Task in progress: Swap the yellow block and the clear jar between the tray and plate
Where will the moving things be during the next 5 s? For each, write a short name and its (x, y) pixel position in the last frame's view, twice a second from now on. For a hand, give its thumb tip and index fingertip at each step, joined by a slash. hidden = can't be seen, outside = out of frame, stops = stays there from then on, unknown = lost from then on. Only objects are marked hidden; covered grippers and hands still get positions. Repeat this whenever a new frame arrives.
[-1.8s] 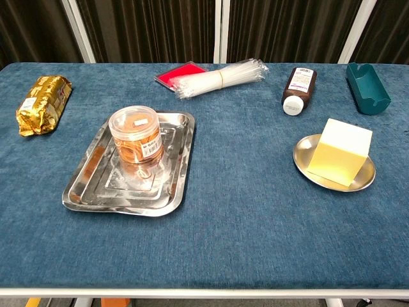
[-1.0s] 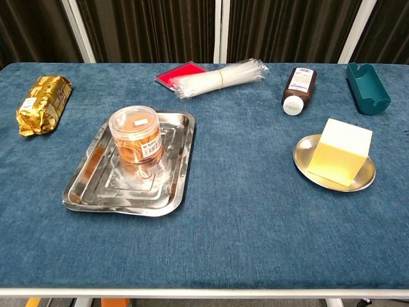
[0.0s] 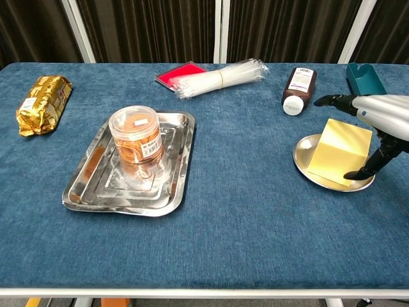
yellow block: (340, 152) (333, 134) (310, 117) (241, 110) (230, 121) stops
clear jar of rubber bands: (136, 134) (136, 134) (136, 134) (136, 134) (136, 134) (136, 134) (136, 134) (136, 134) (136, 134) (136, 134) (148, 125)
left robot hand: outside outside outside outside outside outside (4, 125)/(35, 49) (80, 133)/(111, 61) (118, 144)/(153, 80) (132, 148)/(164, 100) (149, 137)/(172, 99)
right robot hand: (344, 177)/(314, 104) (331, 151)/(304, 82) (305, 128)/(280, 64) (238, 120)/(209, 67) (227, 131)/(196, 81) (241, 124)/(208, 60) (370, 96)/(368, 29) outside outside outside outside

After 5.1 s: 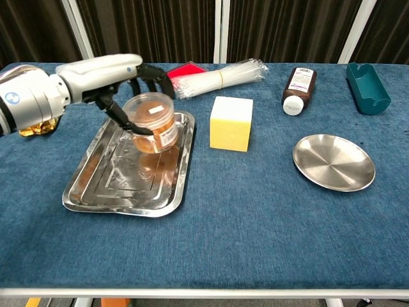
yellow block: (231, 123) (231, 123) (231, 123) (231, 123) (231, 123) (231, 123) (231, 123) (222, 119) (170, 121) (144, 130) (141, 136)
clear jar of rubber bands: (151, 123) (219, 146) (243, 168) (240, 177) stops
left robot hand: (153, 134)/(173, 98) (219, 161)/(250, 120) (244, 186)/(275, 145) (242, 191)/(288, 135) (228, 133)/(270, 73) (237, 127)/(273, 70) (238, 136)/(268, 92) (231, 127)/(251, 95) (179, 130)/(200, 95) (152, 135)/(180, 88) (107, 132)/(141, 71)

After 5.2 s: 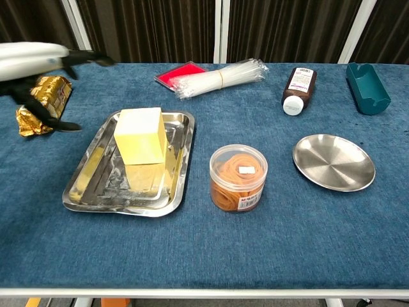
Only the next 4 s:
clear jar of rubber bands: (238, 178) (238, 178) (238, 178) (239, 176) (258, 166) (335, 152) (340, 152) stops
right robot hand: outside (368, 141)/(315, 52) (287, 194)/(225, 116) (254, 206)/(201, 143) (264, 187)/(228, 143) (339, 171)/(309, 130) (356, 165)/(326, 109) (378, 158)/(343, 79) outside

